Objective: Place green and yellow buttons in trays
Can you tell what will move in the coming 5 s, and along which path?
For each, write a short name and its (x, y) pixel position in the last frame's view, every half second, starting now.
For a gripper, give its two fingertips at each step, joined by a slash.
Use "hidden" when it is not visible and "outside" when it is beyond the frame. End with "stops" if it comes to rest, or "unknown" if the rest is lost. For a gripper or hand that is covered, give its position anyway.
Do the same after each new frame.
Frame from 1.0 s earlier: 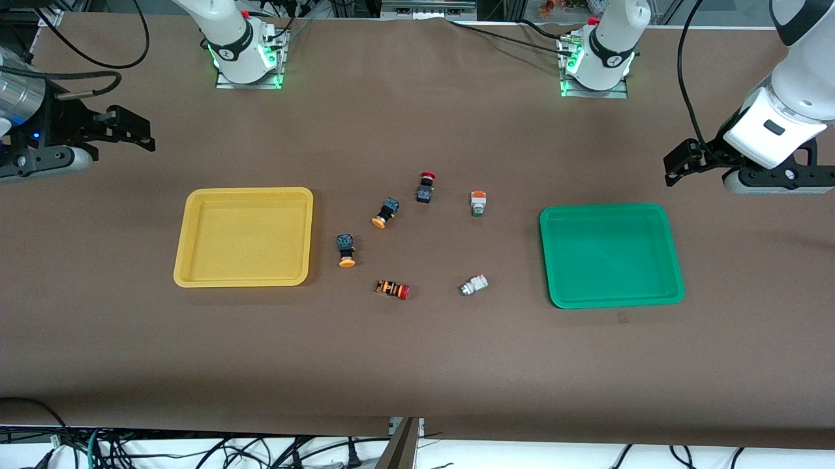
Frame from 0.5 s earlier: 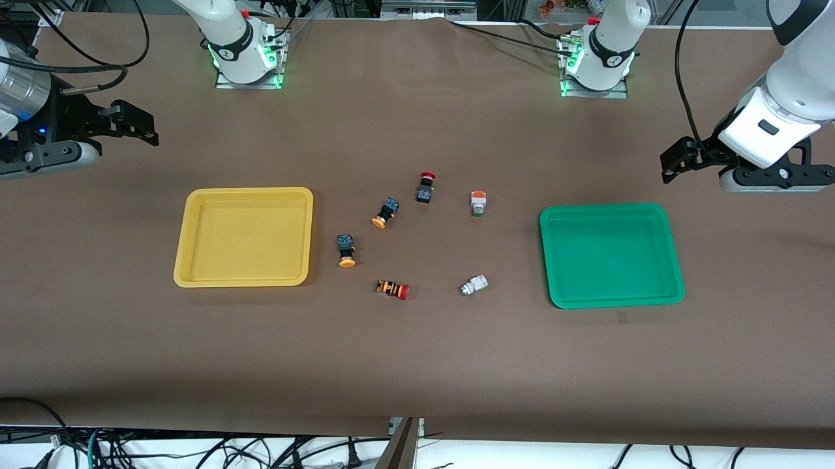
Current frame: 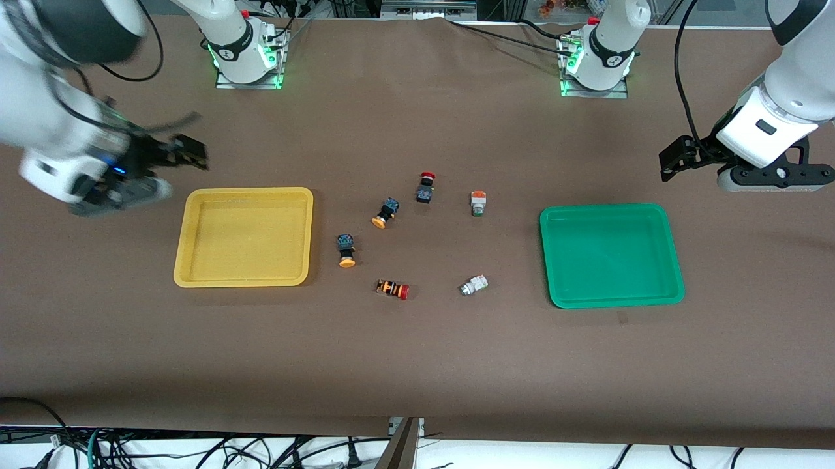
yellow push button with black body: (346, 250) (346, 250) (346, 250) (346, 250) hidden hidden hidden (247, 241) stops
white button switch: (474, 284) (474, 284) (474, 284) (474, 284) (474, 284) (474, 284) (474, 284) hidden hidden hidden (588, 258)
robot's left gripper: (664, 176)/(715, 176) (663, 176)/(715, 176) (655, 170)/(706, 171) (579, 196)/(622, 204) (510, 242)/(543, 266) (472, 268)/(497, 295) (469, 279)/(482, 294) (509, 261)/(518, 271) (595, 256)/(604, 265) (565, 240)/(585, 260) (495, 211)/(529, 219)
robot's right gripper: (161, 180)/(208, 168) (286, 228)/(325, 220) (325, 240)/(359, 234) (332, 245)/(362, 240) (335, 246)/(350, 244) (277, 242)/(292, 239) (233, 236)/(253, 232) (263, 224)/(295, 223) (345, 197)/(373, 206) (371, 200)/(396, 210) (375, 202)/(396, 210)

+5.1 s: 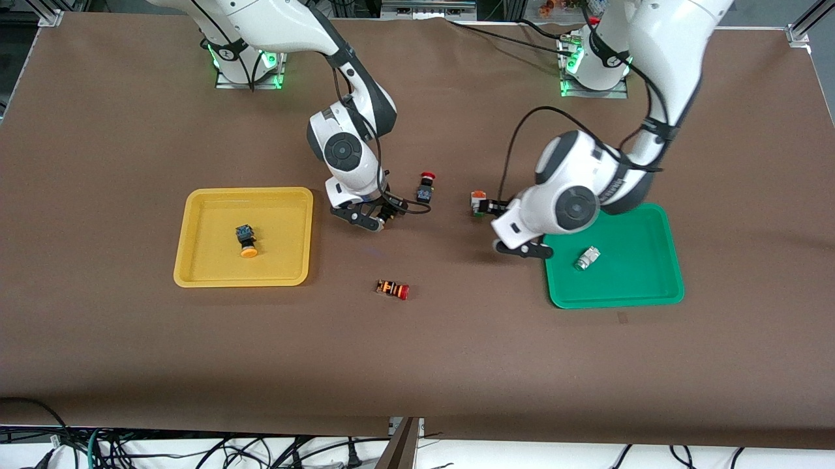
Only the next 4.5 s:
yellow push button with black body: (385, 214) (385, 214) (368, 219) (338, 228) hidden (269, 237) stops
white button switch with orange end: (479, 203) hidden hidden hidden hidden hidden (622, 259) stops
robot's left gripper: (485, 208)/(520, 213) (466, 201)/(498, 205) (464, 201)/(482, 203) (520, 211)/(536, 214) (612, 246)/(626, 254) (613, 251)/(637, 266) (621, 207)/(665, 227) (659, 180)/(714, 188) (682, 168)/(733, 170) (680, 169)/(730, 171)
robot's right gripper: (375, 202)/(397, 211) (374, 205)/(398, 215) (372, 213)/(385, 218) (298, 225)/(314, 226) (267, 227)/(298, 228) (253, 216)/(292, 213) (205, 174)/(249, 168) (164, 171)/(210, 163) (138, 167)/(188, 159) (135, 170)/(185, 162)

